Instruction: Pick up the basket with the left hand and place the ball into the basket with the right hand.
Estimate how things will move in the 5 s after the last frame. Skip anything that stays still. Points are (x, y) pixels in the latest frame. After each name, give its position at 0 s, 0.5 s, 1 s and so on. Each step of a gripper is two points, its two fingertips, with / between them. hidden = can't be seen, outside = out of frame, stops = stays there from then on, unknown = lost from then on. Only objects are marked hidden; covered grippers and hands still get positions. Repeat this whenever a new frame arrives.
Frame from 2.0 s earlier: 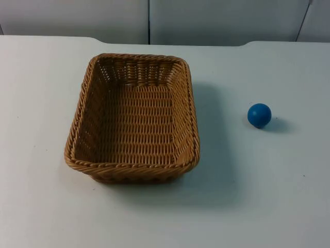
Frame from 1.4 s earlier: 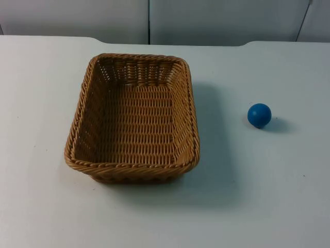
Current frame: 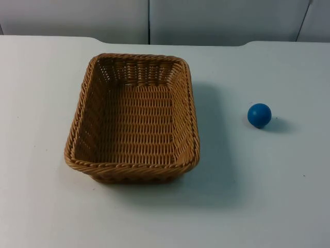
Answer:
brown wicker basket: (134, 118) (134, 118) (134, 118) (134, 118) (134, 118) (139, 117) (138, 115) (139, 81) (138, 60) (136, 58) (134, 56)
robot's left gripper: outside outside outside (69, 84)/(117, 85) (73, 114)/(118, 113) (90, 113)/(109, 112) (96, 115)/(102, 114) (89, 54)/(96, 53) (87, 45)/(93, 42) (86, 41)/(92, 39) (85, 39)/(91, 37)

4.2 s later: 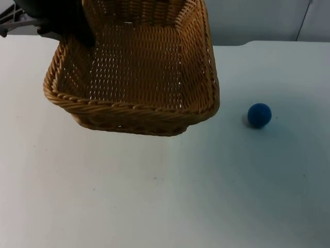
brown wicker basket: (136, 61) (136, 56) (132, 57) (127, 59) stops
blue ball: (259, 115) (259, 115) (259, 115) (259, 115) (259, 115) (259, 115) (258, 115) (262, 96) (278, 42) hidden (184, 10)
robot's left gripper: (86, 45)/(93, 42) (86, 40)/(92, 37) (82, 39)/(88, 37) stops
robot's right gripper: outside outside outside (244, 62)/(288, 58) (232, 100)/(274, 97) (232, 120)/(273, 115) (242, 119)/(262, 117) (245, 108)/(265, 107) outside outside (170, 6)/(193, 1)

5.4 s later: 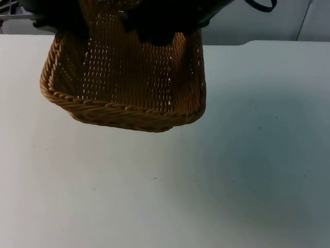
brown wicker basket: (127, 56) (128, 55) (129, 57) (129, 60) (129, 60) (128, 60) (125, 63) (124, 63) (123, 64) (123, 65) (127, 75)
blue ball: (160, 31) (158, 42) (166, 70) (163, 106) (165, 105) (164, 105) (160, 108) (160, 109) (159, 110) (158, 111) (161, 119)
robot's right gripper: (142, 32)/(164, 26) (140, 46)/(161, 39) (128, 49)/(170, 33) (131, 39)/(175, 22) outside outside outside outside outside outside outside

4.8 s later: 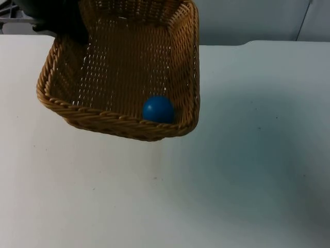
brown wicker basket: (123, 65) (133, 90) (141, 107) (142, 112) (139, 115) stops
blue ball: (158, 111) (166, 132) (173, 145) (173, 147) (165, 151) (135, 152) (129, 152) (141, 152) (144, 153) stops
robot's left gripper: (80, 41)/(86, 39) (82, 46)/(88, 44) (99, 102)/(104, 100) (99, 107)/(104, 105) (85, 115)/(112, 108) (37, 88)/(86, 88) outside outside outside stops

